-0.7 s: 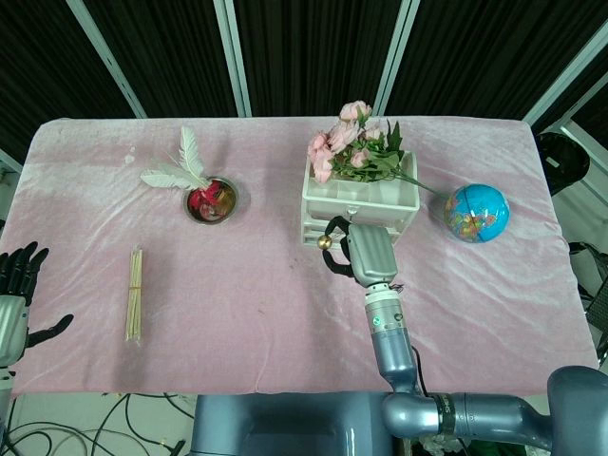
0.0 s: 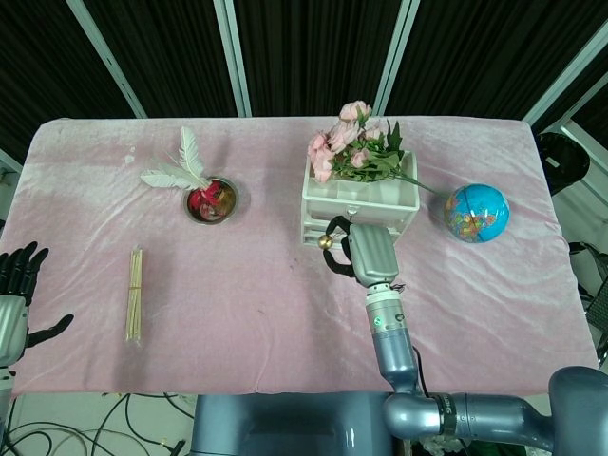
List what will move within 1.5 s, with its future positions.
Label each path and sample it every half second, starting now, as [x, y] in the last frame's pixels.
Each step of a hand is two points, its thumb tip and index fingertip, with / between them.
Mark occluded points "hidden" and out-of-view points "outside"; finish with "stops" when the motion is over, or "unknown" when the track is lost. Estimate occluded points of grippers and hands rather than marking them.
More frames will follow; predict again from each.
gold ball pendant: [325, 242] [325, 242] hidden [345, 244]
right hand: [326, 252]/[328, 234] [326, 252]/[328, 234] [326, 258]/[331, 218] [346, 272]/[354, 212]

